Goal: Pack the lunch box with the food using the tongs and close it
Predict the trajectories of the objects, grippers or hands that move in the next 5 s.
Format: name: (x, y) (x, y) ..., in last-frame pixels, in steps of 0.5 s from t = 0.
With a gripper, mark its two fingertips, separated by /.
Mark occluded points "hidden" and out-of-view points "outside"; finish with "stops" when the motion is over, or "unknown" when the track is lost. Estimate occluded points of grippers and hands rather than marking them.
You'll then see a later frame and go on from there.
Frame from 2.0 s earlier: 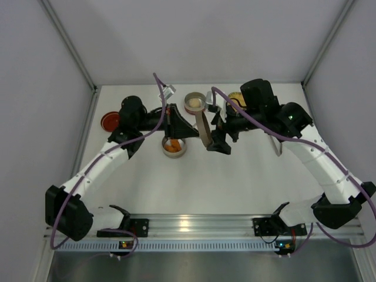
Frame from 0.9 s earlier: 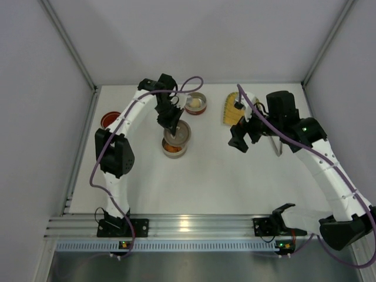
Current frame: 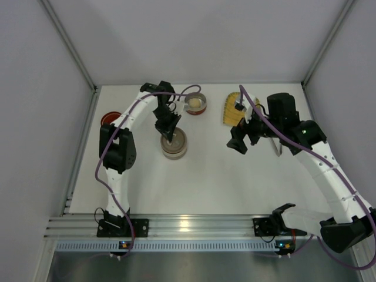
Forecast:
robot's left gripper: (170, 141)/(171, 141) (170, 142)/(171, 142) (167, 142)/(167, 142) (167, 146)/(167, 146) (170, 145)/(170, 145) (170, 144)/(172, 144) (170, 147)/(172, 148) (166, 145)/(173, 149) (161, 138)/(174, 147) (166, 140)/(177, 147) (171, 140)/(178, 145)

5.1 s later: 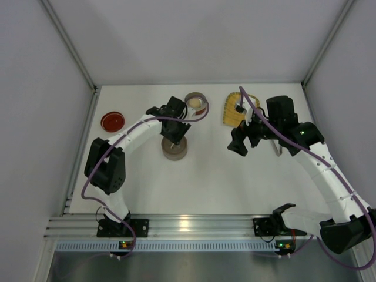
robot's left gripper: (172, 139)/(179, 143) (174, 142)/(176, 144) (176, 140)/(176, 140) (175, 138)/(176, 138) (172, 141)/(172, 141) (174, 142)/(175, 142) (174, 142)/(174, 142) (173, 142)/(174, 142) (173, 143)/(173, 143) (173, 143)/(174, 143) (177, 146)/(177, 146)

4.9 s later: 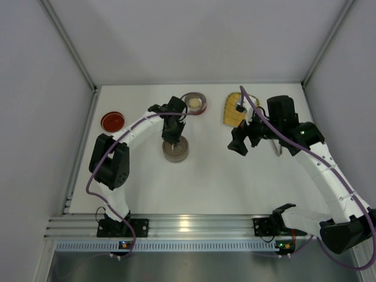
round brown lid: (175, 147) (176, 155) (170, 164) (164, 170) (161, 172) (160, 175) stops
beige container with orange food: (176, 150) (176, 158) (170, 166) (164, 172) (162, 175) (160, 177) stops
robot's left gripper: (175, 145)/(176, 145) (179, 154)/(180, 154) (172, 162)/(172, 162) (164, 169)/(164, 169) (162, 171)/(162, 172) (159, 172)/(158, 181) (160, 168)/(159, 177) (160, 155)/(160, 165) (133, 127)/(141, 135) (121, 120)/(127, 125) (122, 123)/(127, 127)

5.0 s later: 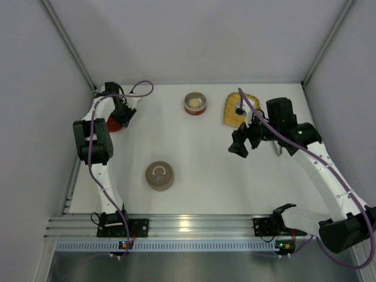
round red lid: (114, 122) (117, 120) (124, 121) (154, 114) (177, 121) (181, 125) (183, 128) (183, 129) (183, 130) (184, 127) (190, 124)
robot's left gripper: (122, 123)/(127, 127) (124, 126)/(126, 128) (134, 125)/(134, 125) (158, 113)/(158, 113) (176, 131)/(176, 131) (180, 137)/(180, 137) (181, 139)/(181, 139) (181, 141)/(181, 141) (182, 142)/(182, 142) (183, 139)/(183, 139) (162, 121)/(175, 139)
robot's right gripper: (229, 149)/(240, 132) (229, 149)/(240, 132) (228, 145)/(240, 127) (217, 135)/(228, 120) (202, 127)/(204, 122) (196, 128)/(195, 128) (189, 133)/(186, 131) (185, 132)/(182, 129) (183, 133)/(181, 131) (183, 132)/(183, 132) (192, 122)/(192, 121)

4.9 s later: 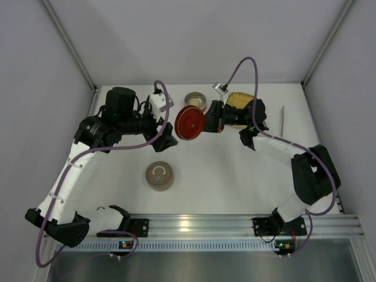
round red lid: (190, 123) (195, 128) (196, 139) (195, 142) (191, 139) (187, 138) (188, 139) (188, 134) (187, 130) (180, 120) (166, 121)
robot's left gripper: (166, 124)/(177, 142) (151, 111)/(167, 116) (168, 126)/(178, 124) (174, 136)/(181, 134) (178, 139)/(183, 137) (181, 136)/(185, 135) (182, 135)/(184, 134) (180, 130)/(181, 129) (180, 128)/(180, 127) (175, 123)/(176, 125) (159, 126)/(161, 131)
robot's right gripper: (191, 127)/(191, 127) (204, 110)/(204, 109) (204, 140)/(205, 139) (202, 144)/(202, 143) (197, 138)/(198, 138) (193, 138)/(193, 137) (192, 139)/(192, 138) (193, 137)/(195, 134) (194, 135)/(198, 128) (209, 130)/(213, 119) (212, 135)/(214, 120)

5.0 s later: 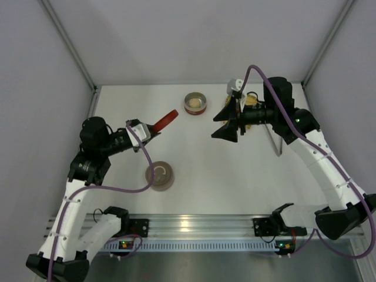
round red lid: (164, 122) (170, 117) (177, 116) (177, 114) (178, 115) (179, 113) (179, 108) (178, 104) (176, 100) stops
robot's left gripper: (159, 126)/(161, 132) (161, 114)/(163, 119) (170, 118)/(172, 122) (171, 116)/(173, 119) (171, 116)/(173, 119) (173, 117)/(175, 120) (173, 109)/(174, 111) (170, 105)/(171, 105) (168, 99)/(168, 99) stops
robot's right gripper: (211, 135)/(213, 120) (200, 138)/(202, 125) (191, 131)/(192, 115) (185, 130)/(188, 106) (181, 128)/(183, 108) (181, 129)/(181, 117) (185, 122)/(188, 103) (186, 113)/(190, 93) (187, 115)/(191, 93) (180, 115)/(183, 97) (178, 106)/(180, 98)

